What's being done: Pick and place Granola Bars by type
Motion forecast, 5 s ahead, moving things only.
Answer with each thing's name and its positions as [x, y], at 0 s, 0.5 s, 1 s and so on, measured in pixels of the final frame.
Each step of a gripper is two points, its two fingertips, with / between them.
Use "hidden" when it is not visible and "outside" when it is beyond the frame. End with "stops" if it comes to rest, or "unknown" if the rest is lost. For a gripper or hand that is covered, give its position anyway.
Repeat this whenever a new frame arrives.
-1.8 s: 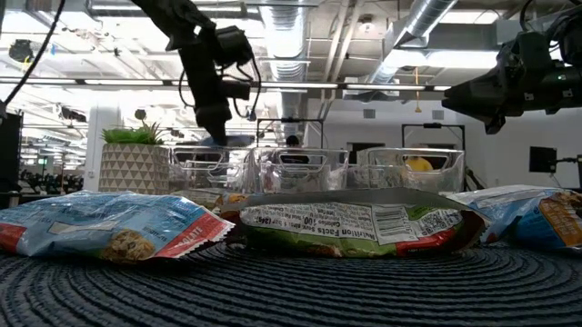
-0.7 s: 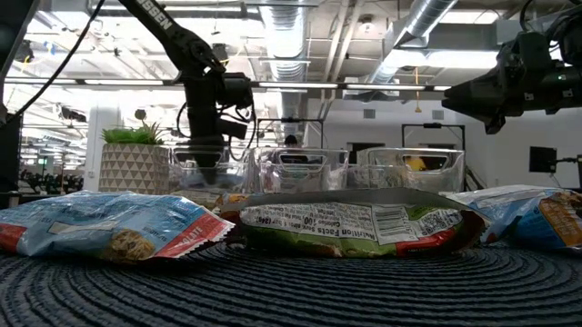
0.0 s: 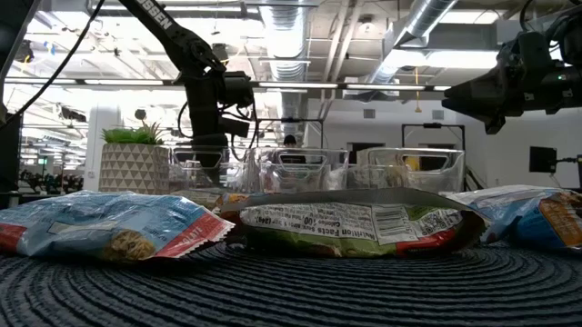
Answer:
robot's left gripper: [215, 183]/[216, 185] [220, 173]/[220, 174] [229, 120]/[231, 121] [224, 72]/[226, 70] [222, 66]/[221, 63] [196, 15]/[183, 4] outside [140, 31]/[115, 15] [118, 101]/[90, 89] [133, 123]/[102, 110] [124, 170]/[73, 163]

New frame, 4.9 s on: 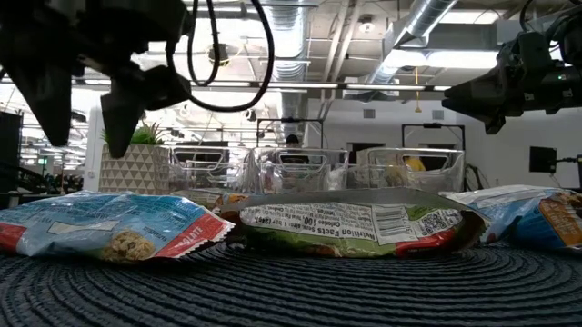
light blue and red granola bar: [102, 208] [102, 208] [102, 208] [102, 208] [115, 192] [149, 148] [183, 104] [225, 74] [267, 43] [299, 28] [289, 70]
robot's left gripper: [121, 158]/[69, 147] [130, 190]/[77, 187] [120, 224]/[62, 228] [121, 224]/[66, 227] [110, 224]/[89, 226] [108, 213]/[97, 213] [185, 118]/[178, 115] outside outside [313, 30]/[314, 27] [293, 72]/[295, 71]

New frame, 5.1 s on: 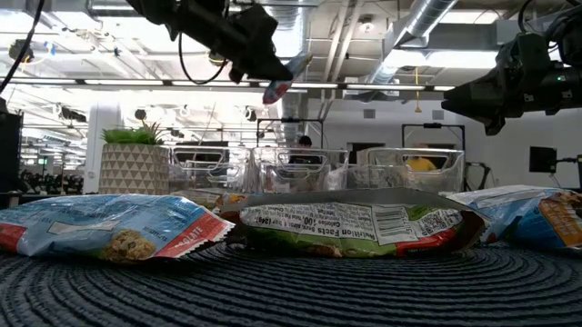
light blue and red granola bar: [287, 78] [294, 100] [300, 122] [304, 141] [299, 150] [299, 166] [299, 183] [297, 190] hidden hidden hidden
robot's left gripper: [290, 78]/[292, 77] [285, 97]/[287, 96] [301, 126]/[302, 126] [305, 143]/[306, 143] [299, 153]/[300, 153] [295, 178]/[296, 179] [300, 183]/[301, 183] [298, 190]/[299, 190] [296, 191]/[298, 190] [314, 152]/[316, 151] [344, 94]/[346, 93]

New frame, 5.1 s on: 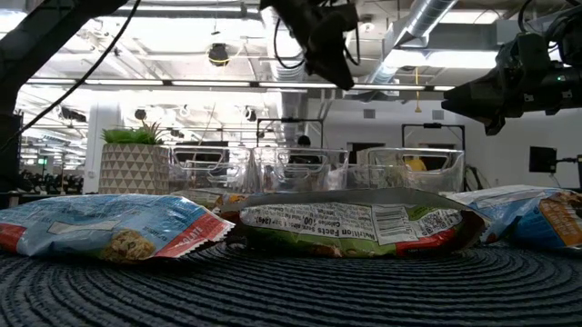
light blue and red granola bar: [107, 227] [107, 227] [107, 227] [107, 227] [107, 227] [107, 227] [106, 227] [103, 228] [100, 225] [94, 218] [184, 152]
robot's left gripper: [349, 90]/[351, 87] [357, 74]/[357, 70] [342, 25]/[335, 13] outside [209, 28]/outside [98, 112]/outside [126, 183]/[45, 182] [111, 230]/[21, 243] [100, 232]/[54, 239] [68, 235]/[54, 236] [178, 162]/[171, 160]

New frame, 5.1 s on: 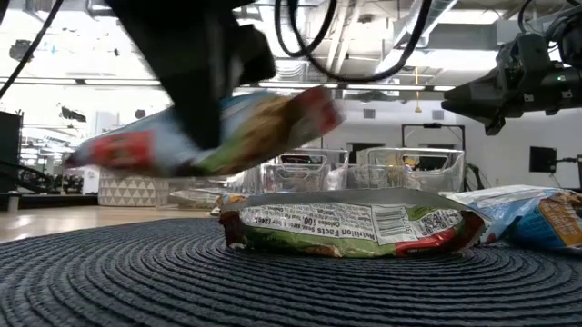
light blue and red granola bar: [207, 136] [341, 76] [370, 72] [364, 81] [347, 96] [328, 112] [309, 128] [302, 146] [300, 164] [297, 178] [297, 184]
robot's left gripper: [215, 148]/[210, 146] [363, 72]/[364, 70] [378, 72]/[379, 71] [372, 81]/[373, 80] [350, 107]/[351, 107] [319, 127]/[320, 127] [309, 131]/[309, 131] [302, 140]/[302, 140] [298, 166]/[299, 167] [302, 185]/[302, 185] [301, 185]/[302, 186]

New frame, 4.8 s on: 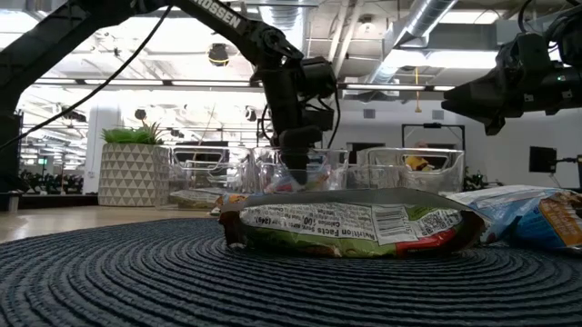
light blue and red granola bar: [297, 180] [297, 191] stops
robot's left gripper: [301, 185]/[302, 185] [300, 185]/[302, 186] [312, 154]/[314, 155] [333, 104]/[335, 102] [341, 88]/[340, 84] [312, 94]/[308, 89] [326, 97]/[322, 91] [322, 62]/[320, 49] [313, 19]/[314, 0] outside [326, 63]/[336, 27]

